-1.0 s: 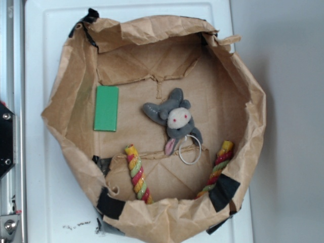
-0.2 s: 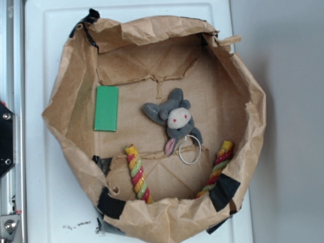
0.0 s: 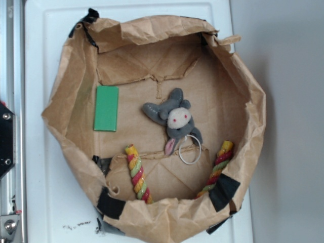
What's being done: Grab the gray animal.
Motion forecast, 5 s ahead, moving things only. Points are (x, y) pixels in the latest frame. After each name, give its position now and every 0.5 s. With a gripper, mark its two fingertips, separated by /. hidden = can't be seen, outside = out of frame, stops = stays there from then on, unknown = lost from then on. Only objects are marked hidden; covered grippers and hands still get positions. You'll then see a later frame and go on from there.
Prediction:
robot's right gripper: outside outside outside (38, 117)/(53, 197) (155, 98)/(146, 164) (168, 59)/(159, 114) (180, 59)/(167, 112) (203, 71)/(182, 112) (178, 91)/(152, 126) (168, 99)/(139, 136) (163, 88)/(133, 126)

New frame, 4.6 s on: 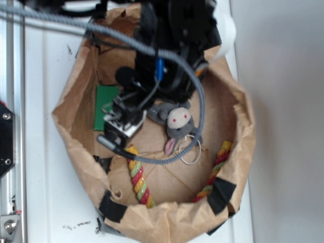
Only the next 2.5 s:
gray plush donkey: (173, 118) (171, 118) (170, 117) (164, 117) (185, 109) (217, 100)
robot's right gripper: (164, 95)/(134, 132) (167, 86)/(139, 124) (197, 93)/(176, 132) (163, 105)/(140, 139) (173, 105)/(157, 133) (213, 96)/(199, 125)

